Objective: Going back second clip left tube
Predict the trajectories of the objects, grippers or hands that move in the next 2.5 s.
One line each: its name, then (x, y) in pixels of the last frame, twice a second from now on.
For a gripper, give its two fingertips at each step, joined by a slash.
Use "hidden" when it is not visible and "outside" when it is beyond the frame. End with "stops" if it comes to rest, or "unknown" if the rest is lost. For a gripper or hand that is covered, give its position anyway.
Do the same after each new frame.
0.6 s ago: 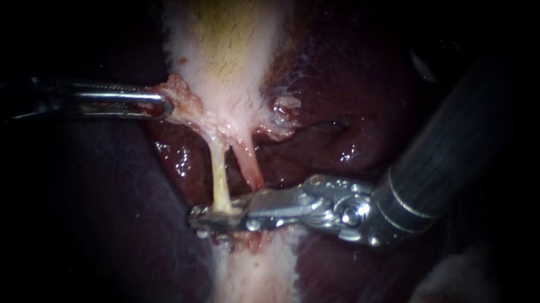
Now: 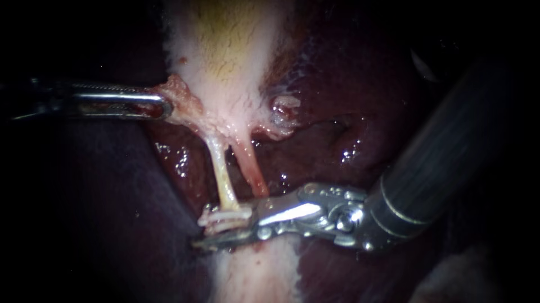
white surgical clip: (226, 215) (230, 198) stops
right gripper: (205, 210)/(193, 244) (212, 191)/(202, 231) (234, 178)/(219, 219) (265, 157)/(259, 205) (321, 145)/(321, 195) (330, 146)/(329, 196)

